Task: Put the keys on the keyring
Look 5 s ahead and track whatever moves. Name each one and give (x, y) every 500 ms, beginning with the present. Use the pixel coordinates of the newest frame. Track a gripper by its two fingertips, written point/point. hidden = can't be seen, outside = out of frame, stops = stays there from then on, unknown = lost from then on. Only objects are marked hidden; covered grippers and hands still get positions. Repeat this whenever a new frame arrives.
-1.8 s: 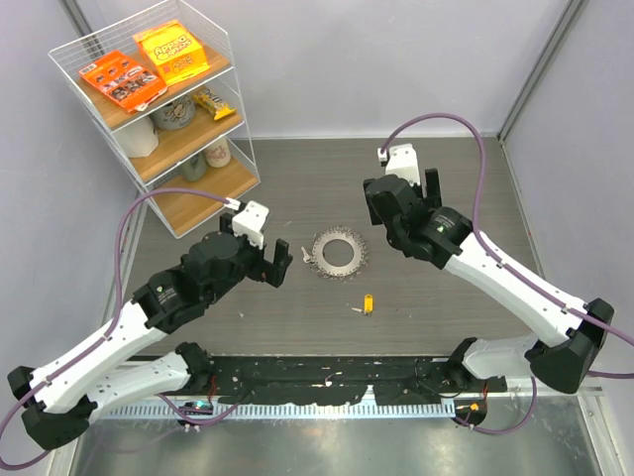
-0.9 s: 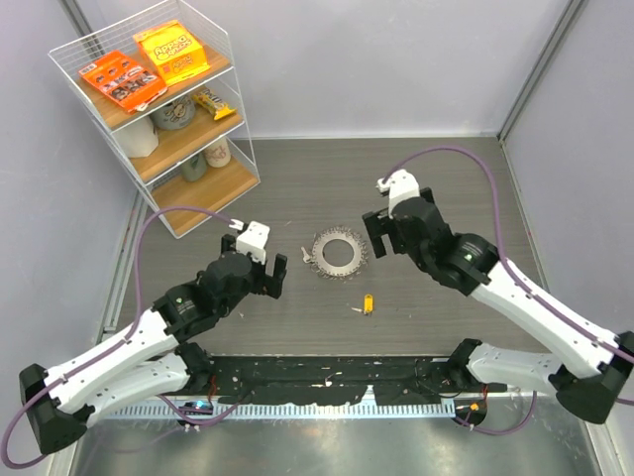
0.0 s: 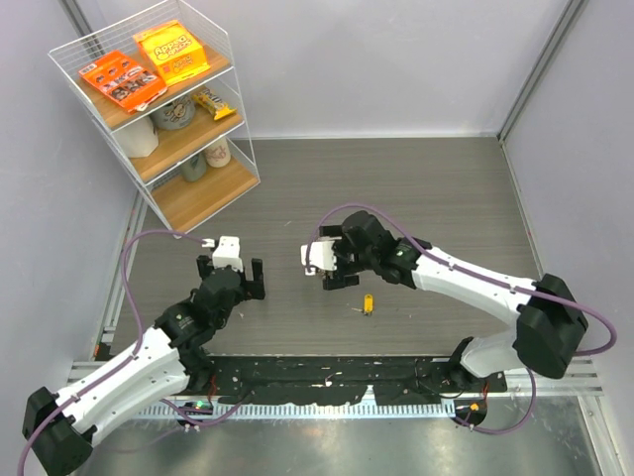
large metal keyring disc: (338, 253) (338, 253) (338, 253) (338, 253) (338, 253) (338, 253) (337, 253) (340, 254) (351, 254) (362, 254) (409, 248)
robot's left gripper: (227, 269)/(261, 271) (233, 270)/(266, 272) (233, 270)/(266, 271) (233, 270)/(266, 272) (233, 270)/(266, 272) (233, 270)/(266, 272) (233, 270)/(266, 272) (235, 270)/(267, 273) (254, 268)/(283, 276) (289, 276)/(310, 292) (337, 287)/(353, 311)
robot's right gripper: (333, 271)/(332, 237) (323, 277)/(319, 262) (314, 268)/(311, 259) (314, 267)/(312, 258) (316, 263)/(313, 256) (314, 260)/(313, 259) (312, 262)/(312, 262) (316, 263)/(316, 262) (325, 249)/(325, 248) (371, 232)/(371, 232) (424, 235)/(424, 235)

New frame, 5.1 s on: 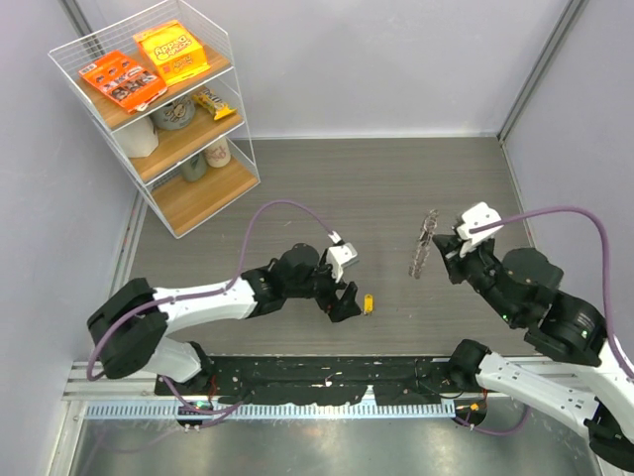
large metal keyring disc: (423, 244) (420, 263) (419, 278) (426, 273) (425, 275) (415, 276) (409, 276) (417, 272) (422, 279) stops
robot's left gripper: (347, 287)/(361, 310) (365, 296)/(370, 320) (374, 294)/(375, 318) (377, 299)/(378, 317) (376, 305)/(376, 318) (374, 311)/(374, 314) (371, 303)/(371, 303) (369, 293)/(370, 302) (373, 293)/(376, 311) (372, 300)/(375, 316) (374, 304)/(375, 309)
robot's right gripper: (433, 235)/(434, 235) (436, 246)/(436, 246) (433, 253)/(433, 253) (432, 257)/(432, 256) (430, 258)/(430, 257) (429, 258)/(429, 258) (429, 258)/(429, 258) (428, 256)/(428, 256) (430, 257)/(430, 257) stops

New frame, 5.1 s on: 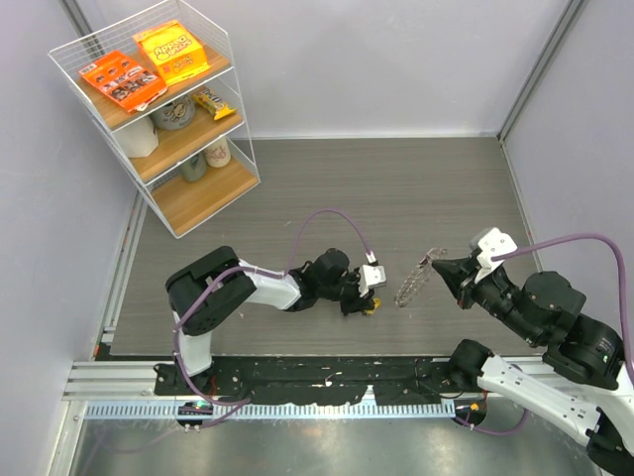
large metal keyring disc: (418, 278) (422, 280) (425, 285) (426, 284) (423, 284) (419, 285) (425, 288) (428, 290) (422, 290) (433, 284) (446, 278)
key with yellow tag: (369, 306) (369, 307) (368, 307) (368, 308) (372, 309) (374, 309) (373, 305) (366, 305) (373, 325) (395, 334) (409, 338)
robot's left gripper: (374, 306)/(375, 307) (371, 306)/(371, 306) (370, 298)/(371, 306) (366, 305)/(368, 317) (370, 305)/(372, 315) (371, 301)/(375, 318) (376, 304)/(377, 307) (370, 289)/(370, 289) (353, 269)/(366, 303) (362, 269)/(373, 302) (391, 308)/(394, 337)
robot's right gripper: (433, 260)/(433, 259) (436, 261)/(436, 261) (436, 262)/(436, 262) (437, 264)/(437, 264) (436, 265)/(437, 265) (436, 268)/(437, 267) (439, 270)/(439, 269) (439, 271)/(440, 270) (432, 269)/(433, 269) (433, 268)/(434, 267) (467, 259)/(468, 259)

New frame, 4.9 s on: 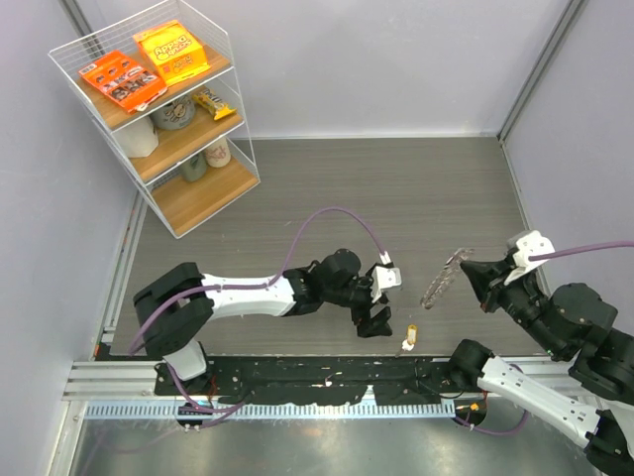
large metal keyring disc: (445, 279) (459, 277) (455, 282) (449, 283) (444, 285) (439, 288) (436, 287) (433, 286) stops
key with yellow tag: (409, 338) (409, 338) (409, 338) (392, 326) (372, 312) (352, 297) hidden hidden hidden hidden (341, 304)
robot's left gripper: (389, 303)/(393, 332) (416, 326)/(415, 358) (414, 329)/(414, 361) (418, 318)/(420, 345) (406, 308)/(406, 308) (347, 302)/(347, 302) (334, 286)/(348, 302) (334, 283)/(350, 297) (329, 291)/(344, 301) (331, 295)/(343, 302) (336, 298)/(336, 298)
robot's right gripper: (461, 260)/(462, 260) (479, 258)/(480, 258) (473, 261)/(474, 261) (467, 264)/(467, 264) (463, 267)/(464, 267) (458, 267)/(458, 267) (445, 263)/(446, 262) stops

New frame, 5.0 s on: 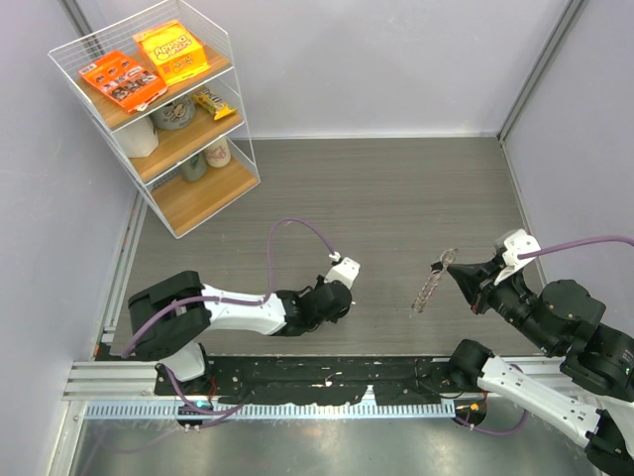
robot's left gripper: (336, 297)/(336, 297) (339, 284)/(339, 284) (335, 296)/(346, 305) (333, 305)/(344, 313) (334, 301)/(345, 309) (335, 301)/(344, 307) (341, 299)/(342, 300) (338, 295)/(338, 295) (338, 289)/(349, 298) (340, 288)/(350, 296) (336, 293)/(346, 300)

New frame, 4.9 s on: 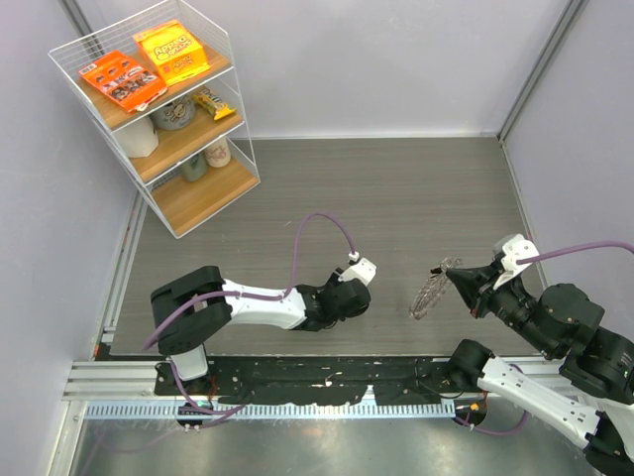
large metal keyring disc: (434, 289) (433, 289) (431, 289) (415, 298) (384, 310) (390, 309) (396, 308) stops
key with yellow tag: hidden hidden hidden (343, 300) (344, 306) hidden hidden (343, 334) hidden hidden hidden
robot's left gripper: (336, 292)/(346, 300) (344, 295)/(344, 295) (339, 294)/(339, 294) (343, 289)/(343, 289) (347, 299)/(347, 299) (347, 310)/(347, 310) (352, 318)/(354, 323) (356, 302)/(363, 316) (356, 321)/(361, 332) (356, 315)/(361, 324) (355, 318)/(358, 323)
robot's right gripper: (447, 268)/(447, 268) (448, 268)/(448, 268) (446, 270)/(447, 269) (430, 275)/(431, 274) (395, 290)/(395, 290) (395, 291)/(396, 290) (403, 290)/(404, 289) (405, 291)/(405, 290) stops

